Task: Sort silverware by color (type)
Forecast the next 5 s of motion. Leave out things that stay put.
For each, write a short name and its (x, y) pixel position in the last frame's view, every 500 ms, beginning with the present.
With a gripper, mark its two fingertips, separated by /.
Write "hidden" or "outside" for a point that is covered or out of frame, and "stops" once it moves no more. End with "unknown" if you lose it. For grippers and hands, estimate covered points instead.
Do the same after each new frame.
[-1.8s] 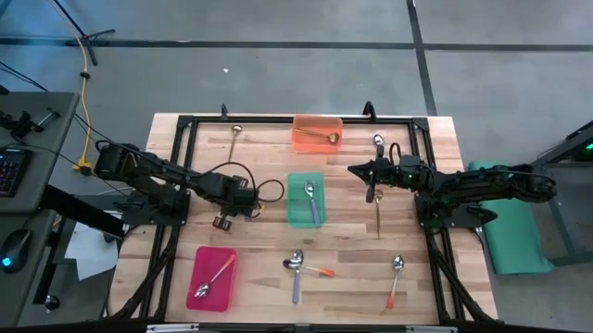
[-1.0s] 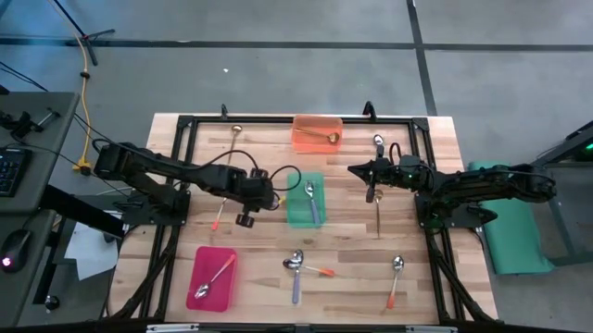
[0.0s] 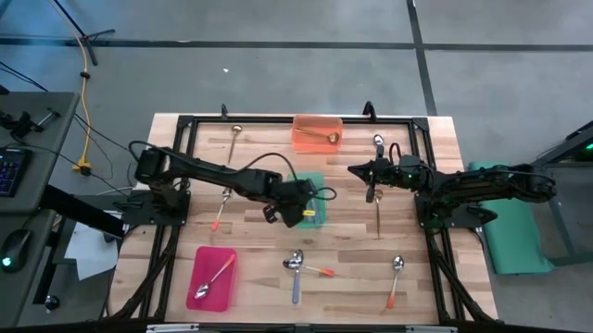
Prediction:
robot's left gripper: (304, 204)/(302, 205) (307, 199)/(305, 201) (307, 199)/(305, 200) (306, 195)/(303, 198) (299, 197)/(297, 198) (295, 203)/(295, 203) (286, 201)/(286, 201) (281, 201)/(281, 201) (278, 218)/(278, 218) (278, 221)/(278, 221) (278, 215)/(278, 215)
robot's right gripper: (348, 168)/(348, 168) (348, 169)/(348, 169) (348, 169)/(348, 169) (348, 170)/(348, 170) (348, 170)/(348, 170) (348, 173)/(348, 173) (345, 182)/(345, 182) (341, 190)/(341, 190) (344, 208)/(344, 208) stops

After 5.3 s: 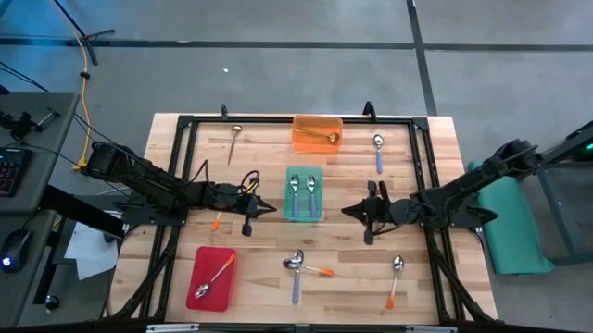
orange-handled spoon: (308, 268) (308, 268) (308, 268) (308, 268) (308, 268) (308, 268) (308, 266) (309, 263) (313, 258) (313, 248) hidden
robot's right gripper: (342, 211)/(342, 211) (327, 216)/(327, 216) (311, 228)/(311, 228) (304, 251)/(305, 241) (309, 271)/(311, 261) (313, 269)/(315, 262) (314, 263)/(315, 260) (314, 262)/(315, 261) (317, 257)/(317, 256) (315, 248)/(315, 247) (309, 233)/(309, 232)

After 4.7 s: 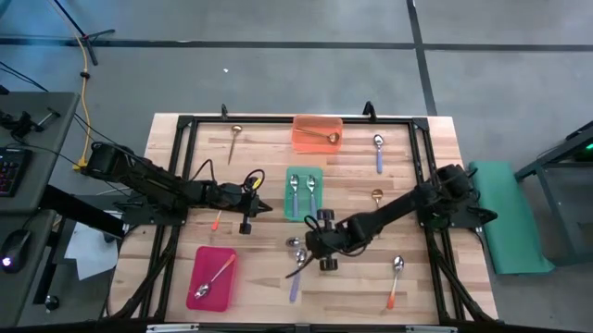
orange-handled spoon: (312, 243) hidden hidden (300, 233) (297, 229) (294, 226) (288, 231) (279, 240) (265, 235) (249, 249) (233, 263)
purple-handled spoon: (297, 274) (297, 274) (297, 274) (297, 274) (297, 274) (297, 274) (297, 276) (297, 279) (297, 288) stops
robot's left gripper: (272, 210)/(272, 210) (282, 222)/(281, 229) (293, 227)/(291, 236) (290, 224)/(289, 232) (291, 223)/(289, 231) (289, 224)/(287, 232) (282, 234)/(281, 237) (275, 241)/(275, 241) (260, 236)/(260, 236) (240, 249)/(240, 249) (228, 267)/(228, 267)
robot's right gripper: (313, 241)/(313, 240) (304, 231)/(304, 230) (296, 230)/(296, 229) (311, 239)/(311, 238) (313, 243)/(313, 243) (313, 244)/(313, 244) (313, 244)/(313, 244) (309, 240)/(309, 240) (310, 240)/(310, 240) (318, 234)/(318, 234) (320, 233)/(320, 233)

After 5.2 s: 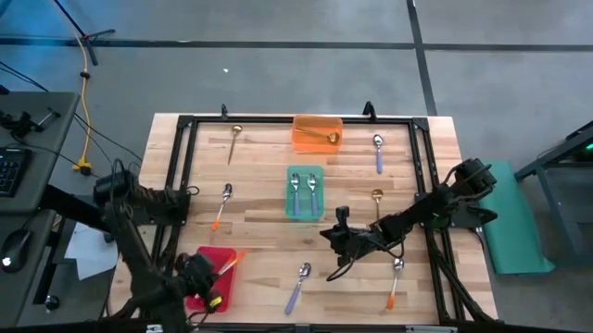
orange-handled spoon: (226, 268) (219, 272) (217, 274) (218, 280) stops
robot's left gripper: (219, 275)/(219, 275) (210, 280)/(210, 280) (209, 279)/(209, 279) (213, 269)/(216, 272) (239, 258)/(239, 258) (271, 241)/(271, 241) (277, 212)/(277, 212) (280, 200)/(280, 200) (284, 191)/(284, 191) (285, 184)/(285, 184) (283, 185)/(283, 185)
robot's right gripper: (320, 233)/(320, 233) (320, 233)/(320, 233) (320, 233)/(320, 233) (320, 233)/(320, 233) (320, 233)/(320, 233) (316, 235)/(316, 235) (316, 234)/(316, 234) (326, 230)/(326, 230) (326, 230)/(326, 230) (328, 223)/(328, 223) (339, 210)/(339, 210)

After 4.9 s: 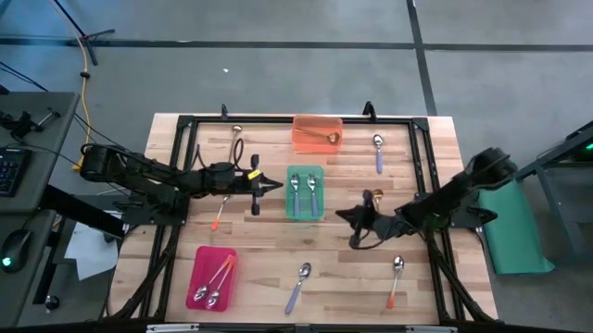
purple-handled spoon: (379, 154) (379, 154) (379, 154) (379, 154) (366, 148) (361, 146) (359, 145) (359, 145) (364, 148) (368, 151) (368, 151)
robot's right gripper: (335, 213)/(335, 213) (359, 193)/(359, 192) (375, 169)/(380, 167) (378, 150)/(384, 149) (374, 153)/(381, 152) (373, 155)/(378, 154) (357, 134)/(361, 134) (354, 141)/(354, 141) (360, 152)/(360, 152) (370, 146)/(374, 145) (367, 146)/(372, 145)

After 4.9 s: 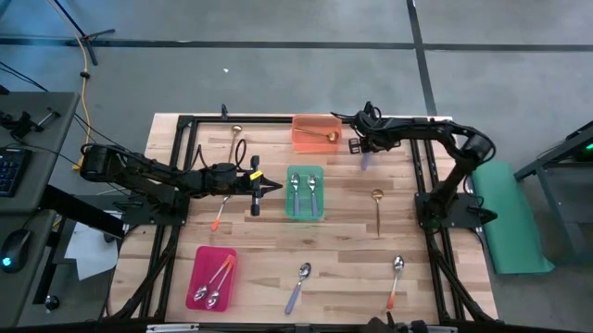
purple-handled spoon: (368, 151) (370, 154) (364, 160) (346, 172) (324, 179) (311, 183) (310, 184) (309, 186) (307, 190) stops
robot's right gripper: (367, 146)/(373, 145) (368, 146)/(369, 146) (370, 149)/(370, 149) (351, 164)/(351, 164) (315, 174)/(315, 174) (307, 179)/(307, 179) (307, 179)/(307, 179) (308, 179)/(308, 179) (306, 181)/(306, 181) stops

